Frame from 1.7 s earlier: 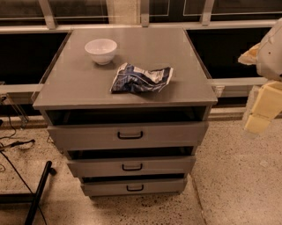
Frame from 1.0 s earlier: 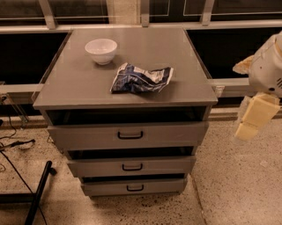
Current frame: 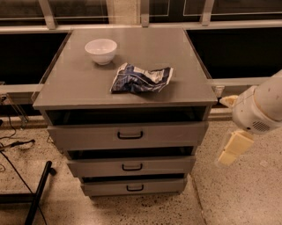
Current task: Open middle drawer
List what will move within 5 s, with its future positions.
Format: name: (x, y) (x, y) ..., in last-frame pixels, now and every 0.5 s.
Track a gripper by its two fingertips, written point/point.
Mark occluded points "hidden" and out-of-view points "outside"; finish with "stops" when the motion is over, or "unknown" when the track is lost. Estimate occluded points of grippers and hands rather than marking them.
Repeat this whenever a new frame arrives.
robot gripper: (220, 101)/(219, 165) (210, 123)/(214, 185) (206, 134)/(210, 195) (202, 146)/(203, 207) (197, 160)/(193, 221) (190, 165)/(186, 223) (188, 167)/(184, 223) (185, 166)/(182, 222) (178, 162)/(178, 218) (171, 161)/(174, 214) (165, 159)/(169, 211)

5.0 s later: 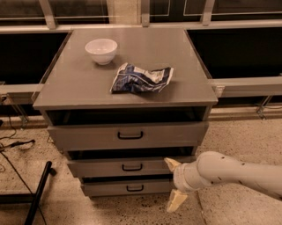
gray drawer with black handle: (131, 163) (131, 163) (131, 163) (131, 163) (131, 163) (131, 163) (131, 164) (131, 164) (131, 165) (131, 167) (131, 170)
robot gripper: (165, 159)/(169, 211) (164, 156)/(168, 206) (163, 154)/(167, 202) (162, 152)/(165, 198) (161, 153)/(165, 198) (160, 153)/(164, 198) (161, 154)/(165, 199) (162, 155)/(167, 201) (163, 158)/(169, 203) (165, 160)/(172, 206) (167, 165)/(176, 211)

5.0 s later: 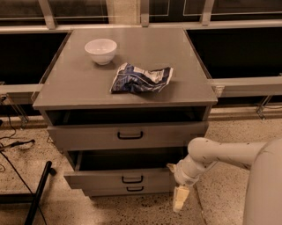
robot gripper: (167, 165)/(176, 211) (170, 164)/(178, 209) (174, 161)/(180, 206) (183, 157)/(185, 201) (191, 155)/(191, 199) (199, 154)/(197, 198) (202, 154)/(204, 197) (202, 155)/(207, 195) (200, 156)/(203, 192) (198, 158)/(200, 189) (198, 158)/(197, 186)

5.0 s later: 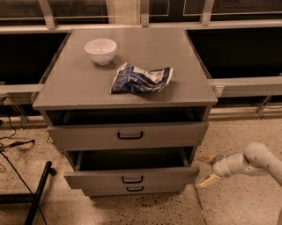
robot gripper: (198, 158)/(197, 186) (195, 161)/(194, 179) (194, 161)/(193, 177) (193, 161)/(193, 177) (193, 163)/(193, 176) (193, 164)/(193, 174) (193, 165)/(193, 174) (193, 166)/(193, 175) (193, 167)/(193, 176) (195, 169)/(194, 178) (196, 171)/(195, 179)

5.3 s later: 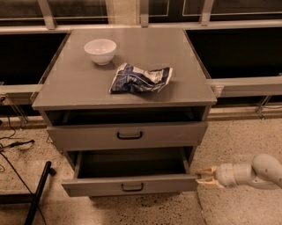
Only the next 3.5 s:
gray drawer with black handle: (131, 174) (132, 176) (132, 177) (132, 179) (132, 181) stops
robot gripper: (196, 173)/(196, 180) (197, 176)/(198, 184) (198, 179)/(199, 187) (198, 181)/(199, 189) (199, 186)/(201, 191) (201, 189)/(203, 192) (202, 190)/(204, 193) (202, 190)/(203, 195)

